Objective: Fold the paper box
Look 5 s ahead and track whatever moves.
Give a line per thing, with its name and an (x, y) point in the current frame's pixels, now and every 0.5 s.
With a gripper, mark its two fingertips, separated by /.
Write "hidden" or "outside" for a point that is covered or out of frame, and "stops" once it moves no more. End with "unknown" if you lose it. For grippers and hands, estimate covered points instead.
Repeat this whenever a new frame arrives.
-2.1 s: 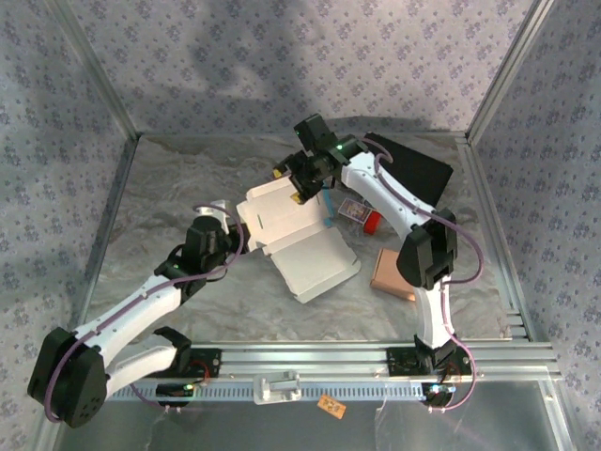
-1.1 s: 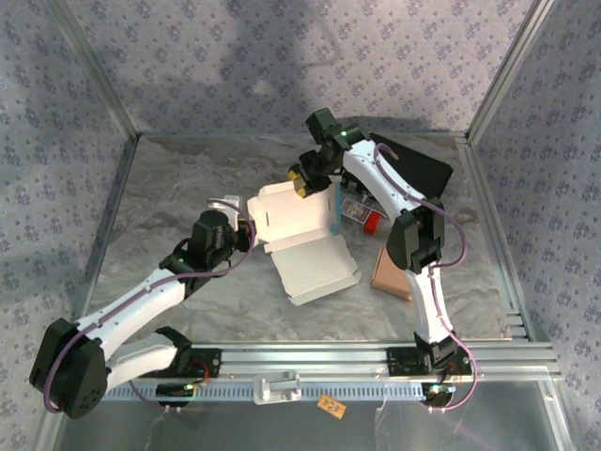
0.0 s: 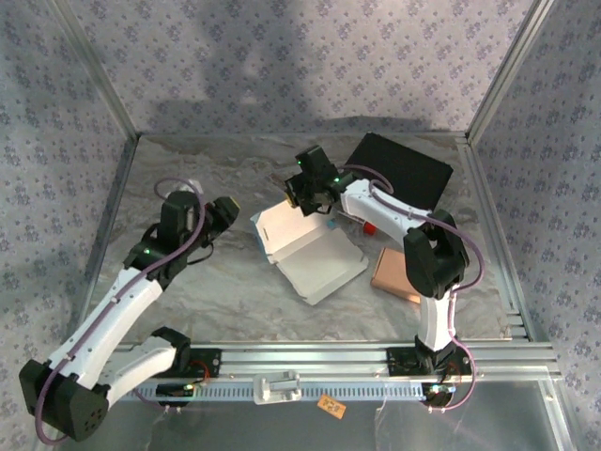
blue and white paper box: (307, 247) (288, 226) (278, 217) (271, 216) (268, 213) (269, 210) (271, 207) stops
robot's left gripper: (226, 213)/(234, 205) (209, 227)/(215, 219) (215, 239)/(215, 239) (215, 242)/(222, 239) (218, 233)/(226, 232) (226, 231)/(234, 230) (230, 225)/(238, 224) (235, 225)/(243, 225) (238, 225)/(246, 225) (236, 221)/(244, 221) (238, 220)/(245, 219)
robot's right gripper: (289, 197)/(289, 197) (276, 181)/(276, 182) (263, 188)/(263, 188) (262, 195)/(262, 196) (254, 190)/(254, 190) (251, 184)/(251, 185) (253, 184)/(253, 184) stops

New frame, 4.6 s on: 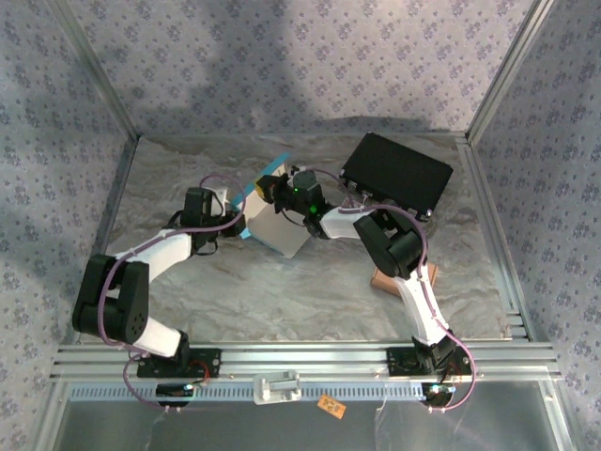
blue and white paper box: (273, 206) (276, 207) (278, 208) (280, 210) (281, 212) (282, 214) (276, 208) (269, 201) (266, 204) (269, 220) (276, 233)
robot's left gripper: (236, 221)/(243, 220) (238, 220)/(244, 219) (241, 219)/(245, 218) (241, 218)/(248, 217) (243, 214)/(245, 213) (242, 212)/(242, 212) (234, 214)/(234, 214) (228, 214)/(228, 214) (225, 211)/(226, 211) (227, 219)/(227, 219) (241, 226)/(241, 226)
robot's right gripper: (255, 183)/(255, 183) (256, 182)/(256, 182) (258, 182)/(258, 182) (261, 183)/(261, 183) (263, 182)/(263, 182) (263, 183)/(263, 183) (264, 186)/(266, 194) (280, 177)/(284, 187) (294, 181)/(300, 191) (319, 184)/(328, 193) (309, 196)/(322, 200)

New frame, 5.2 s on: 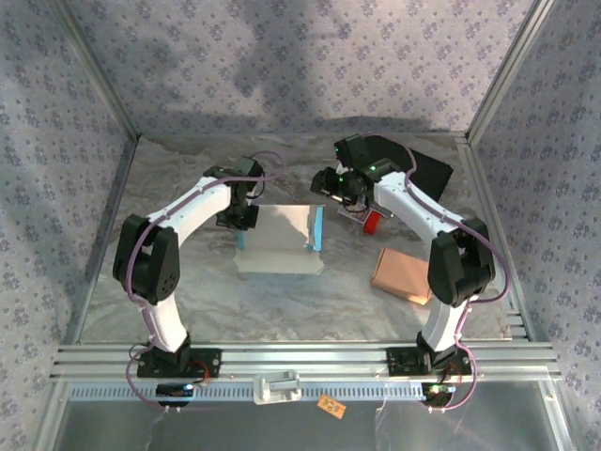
blue and white paper box: (279, 238) (281, 236) (284, 234) (287, 234) (287, 235) (287, 236) (287, 237) (287, 223) (290, 218) stops
robot's left gripper: (240, 227)/(241, 227) (242, 226)/(243, 226) (243, 226)/(243, 226) (245, 225)/(245, 225) (246, 226)/(246, 226) (246, 226)/(246, 226) (246, 224)/(247, 224) (245, 213)/(245, 213) (251, 212)/(251, 212) stops
robot's right gripper: (314, 189)/(329, 196) (291, 207)/(309, 219) (312, 193)/(329, 208) (321, 194)/(332, 208) (326, 201)/(335, 214) (324, 207)/(331, 215) (311, 207)/(319, 213) (358, 191)/(366, 196) (342, 201)/(350, 203) (328, 198)/(335, 198) (319, 200)/(327, 199)

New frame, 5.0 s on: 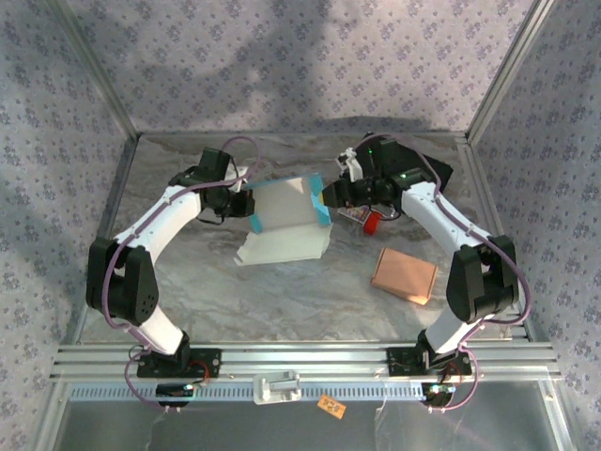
blue and white paper box: (286, 218) (289, 219) (299, 219) (301, 221) (300, 224) (295, 238) (292, 245) (289, 247) (287, 249) (288, 250) (292, 248)
robot's left gripper: (253, 210)/(253, 210) (253, 211)/(253, 211) (257, 213)/(257, 213) (261, 213)/(261, 213) (259, 215)/(260, 215) (258, 236)/(259, 236) (258, 241)/(261, 240) (255, 243)/(255, 243) (249, 240)/(251, 239) (245, 242)/(255, 241) (253, 243)/(253, 243)
robot's right gripper: (319, 200)/(327, 199) (318, 202)/(327, 200) (331, 200)/(331, 200) (334, 194)/(335, 194) (332, 200)/(332, 200) (330, 227)/(330, 227) (330, 237)/(330, 237) (327, 237)/(327, 237) stops

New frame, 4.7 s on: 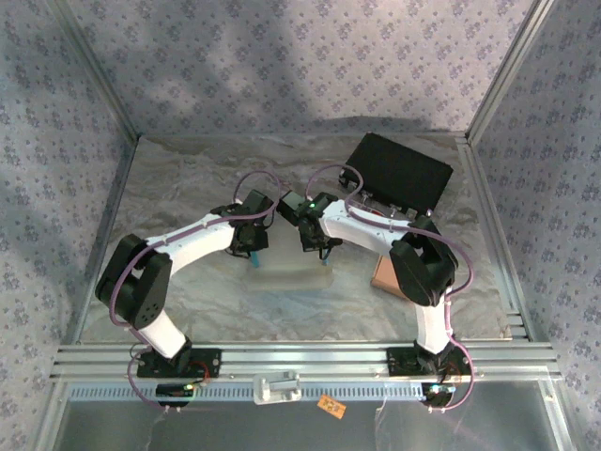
blue and white paper box: (289, 251) (294, 246) (299, 241) (303, 237) (291, 243) (284, 247) (283, 248) (281, 249) (285, 251) (290, 254) (293, 253)
robot's left gripper: (250, 243)/(255, 242) (251, 244)/(255, 243) (247, 235)/(263, 232) (215, 215)/(233, 207) (215, 268)/(227, 260) (236, 264)/(246, 255) (243, 252)/(253, 244) (241, 252)/(251, 243) (207, 230)/(219, 220) (204, 255)/(219, 246) (213, 258)/(230, 251)
robot's right gripper: (326, 241)/(326, 241) (326, 241)/(326, 241) (327, 243)/(327, 243) (340, 255)/(340, 255) (313, 276)/(313, 276) (305, 244)/(320, 260) (253, 223)/(271, 220) (259, 240)/(264, 239) (263, 217)/(263, 217) (284, 217)/(284, 217) (287, 206)/(291, 216)

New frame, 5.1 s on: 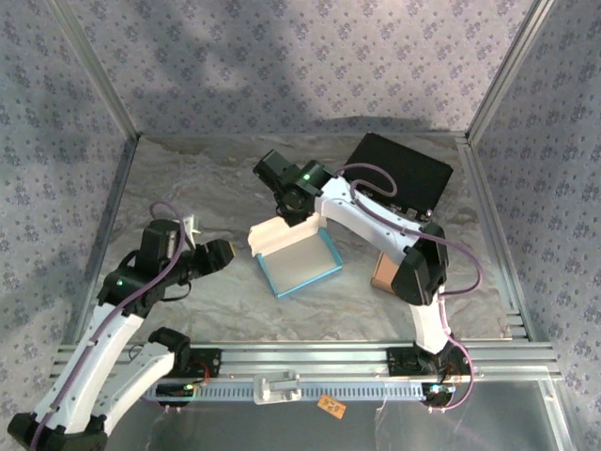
blue and white paper box: (294, 253) (294, 251) (294, 250) (294, 249) (291, 245) (288, 242) (288, 235) stops
robot's left gripper: (214, 256)/(231, 250) (222, 262)/(251, 259) (192, 237)/(220, 221) (219, 255)/(243, 253) (226, 256)/(248, 255) (222, 244)/(243, 241) (225, 223)/(245, 224) (236, 214)/(250, 216) (236, 209)/(248, 212) (246, 205)/(252, 207) (247, 206)/(249, 207)
robot's right gripper: (288, 200)/(293, 212) (341, 189)/(360, 188) (340, 222)/(357, 212) (324, 218)/(337, 206) (321, 210)/(325, 205) (324, 209)/(324, 209) (327, 210)/(327, 210) (324, 208)/(325, 208) (326, 209)/(326, 209) (323, 208)/(324, 208) (322, 206)/(322, 206)

